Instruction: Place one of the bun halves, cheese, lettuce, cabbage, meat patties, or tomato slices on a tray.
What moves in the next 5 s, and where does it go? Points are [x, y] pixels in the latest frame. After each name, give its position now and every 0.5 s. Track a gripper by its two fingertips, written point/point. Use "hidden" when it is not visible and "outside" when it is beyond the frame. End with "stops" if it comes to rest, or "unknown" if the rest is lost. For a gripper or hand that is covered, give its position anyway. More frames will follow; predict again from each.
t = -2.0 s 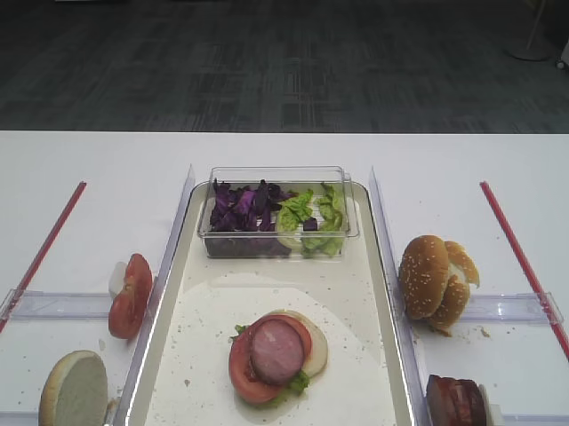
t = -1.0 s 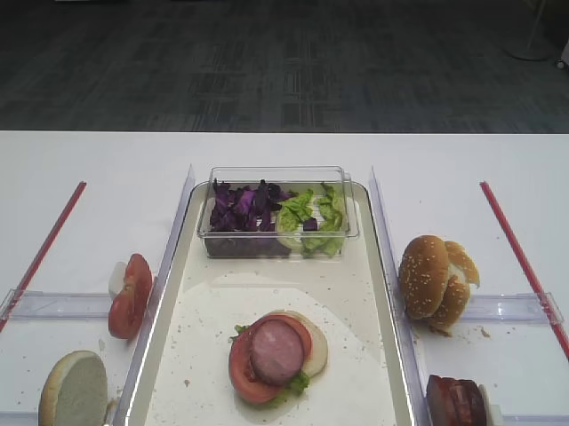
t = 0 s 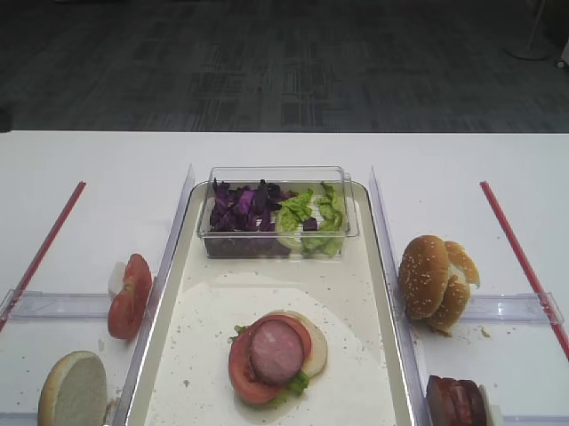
clump of purple cabbage strips: [249, 203] [249, 203] [249, 203] [249, 203] [249, 203] [249, 203] [249, 203] [249, 203] [249, 203] [247, 212] [246, 215]
robot's left gripper: outside [29, 138]/[70, 139] [63, 175]/[100, 174] [71, 177]/[107, 177] [132, 168]/[166, 172] [212, 183]/[245, 194] [223, 188]/[255, 201] [240, 189]/[268, 200] [232, 198]/[259, 207] [235, 211]/[260, 220] [240, 214]/[259, 221]

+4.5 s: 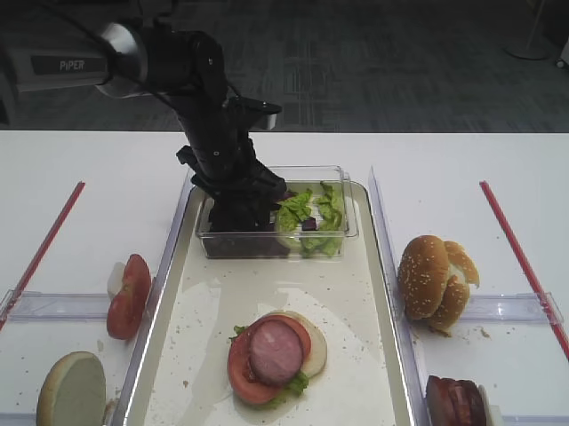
clump of purple cabbage strips: [247, 212] [246, 215] [245, 218] [244, 217] [242, 203] [244, 159] [246, 131] [252, 107] [275, 100] [269, 125] [251, 191]
robot's left gripper: [235, 210]/[261, 220] [240, 214]/[259, 221] [244, 216]/[250, 218] [246, 217]/[248, 217] [248, 198]/[250, 198] [258, 150]/[259, 150] [261, 139]/[262, 139] [263, 98]/[265, 99] [288, 93]/[290, 93] [281, 101]/[283, 102] [271, 178]/[273, 179]

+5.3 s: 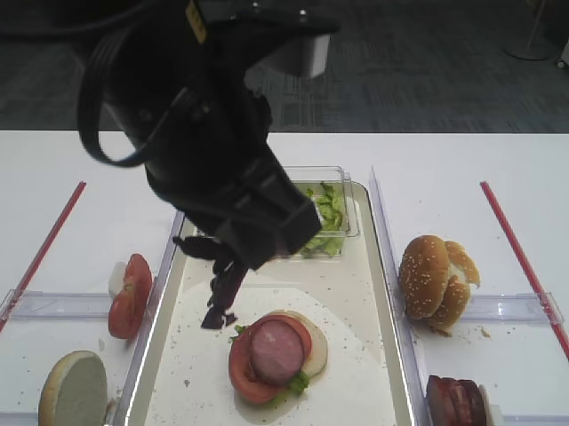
clump of purple cabbage strips: [228, 272] [225, 327] [251, 343] [255, 338] [259, 333] [261, 334] [258, 344] [258, 347] [262, 350] [265, 353] [268, 354]
robot's left gripper: [256, 256]/[258, 258] [245, 317]/[247, 319] [273, 333]/[275, 335] [266, 311]/[268, 312] [278, 322]/[279, 323] [282, 319]/[284, 321] [275, 340]/[276, 341] [273, 343]/[274, 344] [280, 349]/[282, 351] [285, 336]/[290, 340] [268, 324]/[275, 332]

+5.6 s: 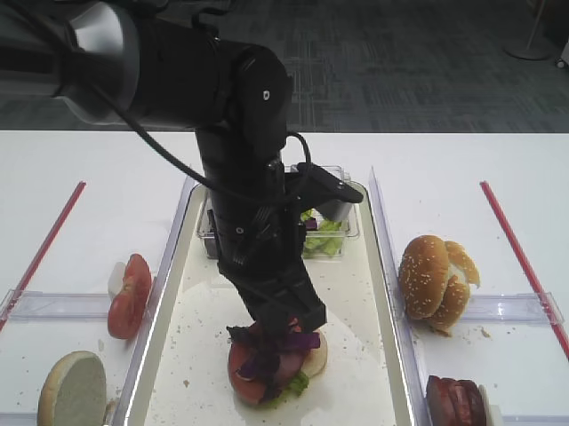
robot's left gripper: [267, 322]/[276, 333] [253, 307]/[271, 331] [252, 303]/[282, 339] [250, 302]/[281, 340] [258, 288]/[290, 325] [283, 242]/[316, 277] [259, 209]/[295, 235] [226, 191]/[261, 212] [157, 166]/[193, 181] [69, 150]/[108, 158] [28, 148]/[70, 152]

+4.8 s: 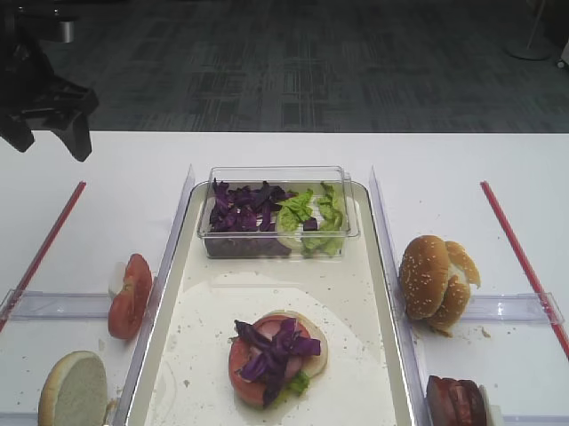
robot's left gripper: [37, 148]/[78, 153] [25, 148]/[67, 151] [16, 172]/[59, 176] outside/[22, 201] outside outside outside stops

